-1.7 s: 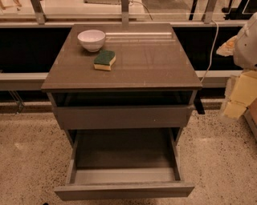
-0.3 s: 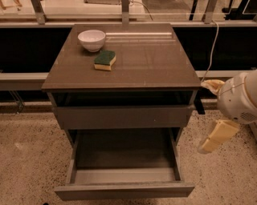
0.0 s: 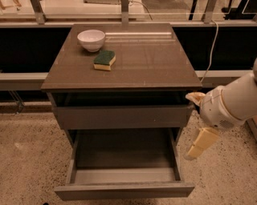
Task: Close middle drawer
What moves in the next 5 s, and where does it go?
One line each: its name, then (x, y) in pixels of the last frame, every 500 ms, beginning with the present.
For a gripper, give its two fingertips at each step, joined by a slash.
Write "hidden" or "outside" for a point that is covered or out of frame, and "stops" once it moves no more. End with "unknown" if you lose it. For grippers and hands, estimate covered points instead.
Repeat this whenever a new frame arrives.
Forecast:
robot gripper: (186, 96)/(187, 158) (172, 122)/(173, 181) (165, 134)/(169, 192) (157, 138)/(161, 193) (151, 143)/(155, 196) (146, 148)/(151, 200) (142, 153)/(146, 203) (138, 159)/(141, 203) (135, 165)/(136, 203) (135, 163)/(135, 198) (134, 160)/(133, 192)

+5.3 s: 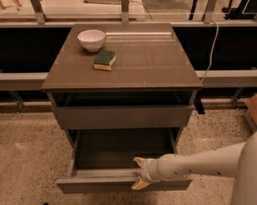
grey drawer: (124, 159) (124, 155) (124, 153) (124, 153) (124, 153) (124, 153) (124, 153) (124, 153) (124, 153) (124, 149) (125, 144)
robot gripper: (134, 159)/(133, 188) (139, 147)/(134, 180) (141, 139)/(135, 175) (134, 153)/(130, 187) (127, 166)/(124, 198) (122, 180)/(120, 196) (116, 193)/(116, 195) (114, 192)/(114, 194) (107, 189)/(107, 191) (104, 183)/(104, 185) (102, 176)/(102, 178)

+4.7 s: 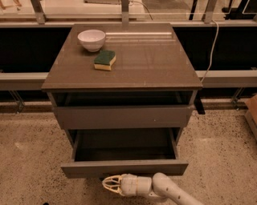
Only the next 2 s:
grey drawer: (124, 148) (125, 142) (125, 138) (125, 134) (124, 131)
robot gripper: (103, 182)/(103, 183) (101, 174)/(101, 175) (101, 166)/(101, 167) (103, 158)/(103, 160) (104, 150)/(104, 152)

